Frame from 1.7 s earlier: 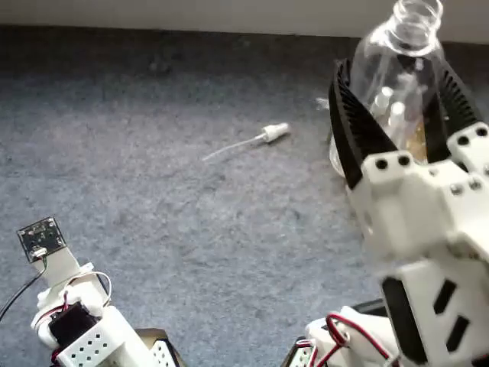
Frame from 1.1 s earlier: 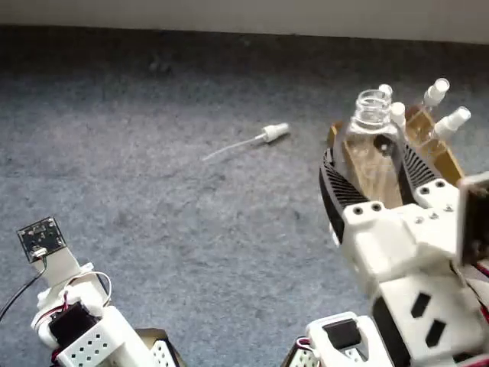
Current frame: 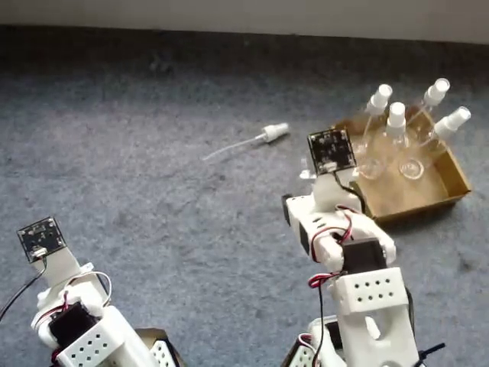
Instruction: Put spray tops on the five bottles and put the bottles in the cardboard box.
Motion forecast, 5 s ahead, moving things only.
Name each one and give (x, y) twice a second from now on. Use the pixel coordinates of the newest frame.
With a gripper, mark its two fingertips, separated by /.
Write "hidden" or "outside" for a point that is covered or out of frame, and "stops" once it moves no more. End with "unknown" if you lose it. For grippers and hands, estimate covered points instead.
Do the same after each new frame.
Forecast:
clear plastic bottle: (325, 218) (323, 227) (320, 236) (318, 245) (318, 250) (317, 249) (317, 250) (319, 252) (321, 248) (325, 240) hidden
left gripper: (79, 281)/(91, 275) (79, 281)/(91, 275) (79, 281)/(91, 275) (79, 281)/(91, 275) (79, 281)/(91, 275) (79, 281)/(91, 275) (79, 281)/(91, 275) (79, 281)/(91, 275) (79, 281)/(91, 275) (90, 273)/(101, 269) (107, 254)/(119, 254)
right gripper: (287, 196)/(344, 187) (287, 208)/(341, 199) (288, 220)/(337, 211) (289, 231)/(334, 222) (287, 238)/(333, 227) (287, 236)/(332, 225) (287, 236)/(333, 226) (286, 240)/(336, 229) (284, 234)/(344, 222) (291, 206)/(357, 198) (302, 190)/(368, 183)

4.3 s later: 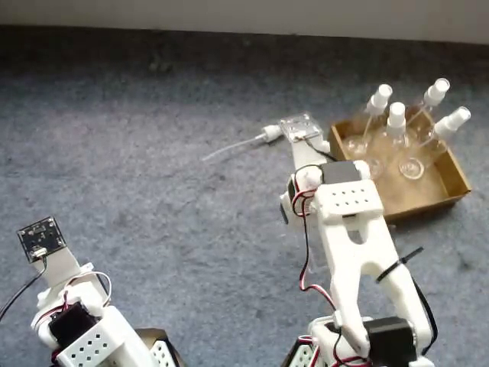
clear plastic bottle: (325, 240) hidden (335, 228) (341, 216) (341, 213) (342, 214) (347, 221) (345, 222) (336, 219) stops
left gripper: (79, 281)/(91, 275) (105, 259)/(117, 258) (110, 246)/(123, 248) (111, 233)/(124, 238) (109, 220)/(122, 227) (110, 205)/(124, 215) (136, 182)/(148, 200) (181, 144)/(194, 176) (231, 126)/(243, 156) (256, 122)/(275, 146) (262, 114)/(288, 132)
right gripper: (286, 220)/(350, 211) (298, 185)/(368, 179) (309, 197)/(368, 189) (320, 187)/(371, 184) (320, 185)/(369, 185) (320, 187)/(367, 187) (324, 185)/(369, 185) (322, 187)/(365, 187) (315, 189)/(357, 190) (314, 190)/(355, 190) (313, 193)/(354, 193)

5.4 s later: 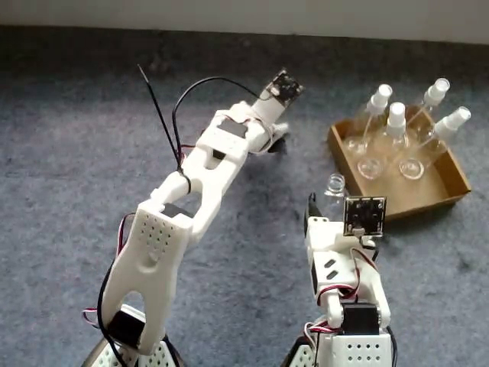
clear plastic bottle: (333, 222) (333, 222) (322, 223) (310, 221) (303, 218) (295, 215) stops
white spray top with tube: (255, 140) hidden hidden hidden hidden (233, 126) (252, 119) (272, 110) (278, 97) (284, 90) (288, 97)
left gripper: (264, 128)/(284, 151) (259, 129)/(271, 143) (241, 124)/(252, 135) (232, 113)/(247, 125) (234, 103)/(253, 114) (237, 93)/(260, 102) (252, 80)/(277, 87) (264, 71)/(292, 76) (265, 60)/(295, 66) (272, 52)/(302, 58) (278, 57)/(307, 64)
right gripper: (313, 193)/(354, 193) (313, 193)/(354, 193) (301, 195)/(340, 192) (287, 193)/(326, 187) (279, 187)/(317, 179) (270, 181)/(308, 171) (266, 182)/(303, 170) stops

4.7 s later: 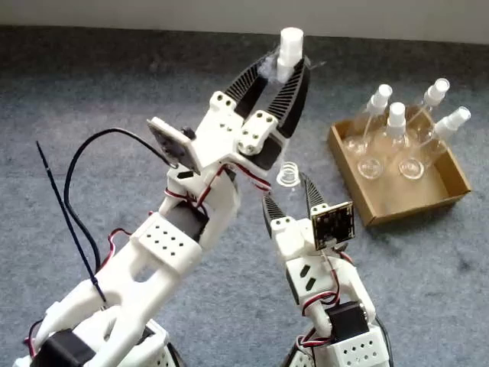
white spray top with tube: (287, 90) (290, 102) (285, 141) (287, 169) (286, 175) (289, 181) (289, 183) (289, 185) (291, 189) stops
left gripper: (275, 51)/(306, 57) (280, 60)/(308, 68) (269, 110)/(297, 112) (267, 143)/(295, 145) (264, 151)/(292, 154) (273, 154)/(300, 160) (276, 155)/(301, 162) (275, 156)/(300, 164) (278, 158)/(302, 169) (279, 160)/(303, 173) (275, 165)/(304, 178)

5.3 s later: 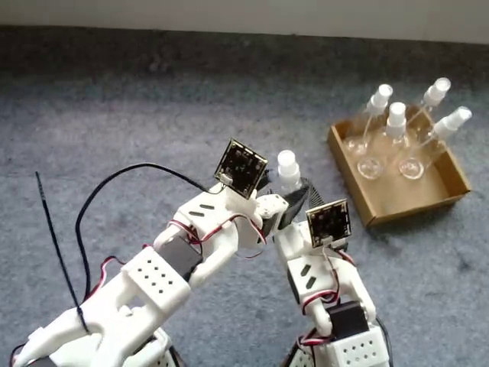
clear plastic bottle: (294, 219) (297, 217) (300, 215) (308, 214) (324, 211) (366, 204) (408, 189) (416, 176) (427, 179) stops
white spray top with tube: (292, 190) (296, 189) (300, 188) (308, 185) (325, 183) (371, 177) (420, 167) (426, 152) (439, 157) (438, 159) (435, 160)
left gripper: (272, 171)/(308, 186) (249, 170)/(291, 186) (227, 168)/(274, 186) (155, 161)/(175, 165) (122, 173)/(134, 173) (127, 201)/(140, 199) (131, 212)/(144, 210) (132, 212)/(144, 211) (132, 215)/(144, 214) stops
right gripper: (272, 190)/(305, 178) (274, 188)/(309, 178) (277, 187)/(312, 177) (285, 185)/(322, 177) (303, 181)/(340, 177) (349, 168)/(390, 172) (398, 148)/(443, 159) (399, 143)/(442, 152) (414, 147)/(456, 157) (415, 148)/(454, 158) (414, 148)/(451, 157)

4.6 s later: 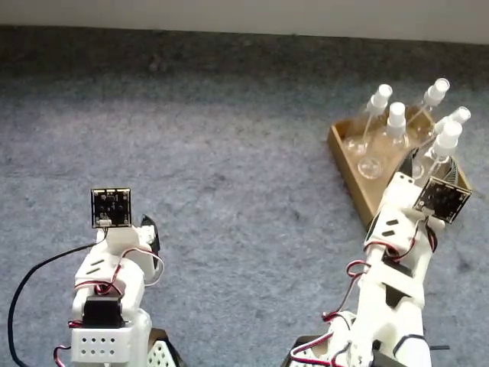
clear plastic bottle: (427, 179) (426, 178) (422, 179) (418, 181) (414, 182) (413, 187) stops
white spray top with tube: (437, 160) (435, 160) (431, 162) (427, 163) (423, 165) (425, 174) (423, 178) stops
right gripper: (414, 148)/(452, 158) (413, 148)/(451, 157) (410, 151)/(446, 161) (406, 154)/(442, 165) (403, 158)/(438, 170) (403, 163)/(444, 180) (400, 167)/(442, 183) (393, 169)/(436, 182) (393, 174)/(435, 187) (393, 175)/(436, 187) (388, 185)/(431, 193)

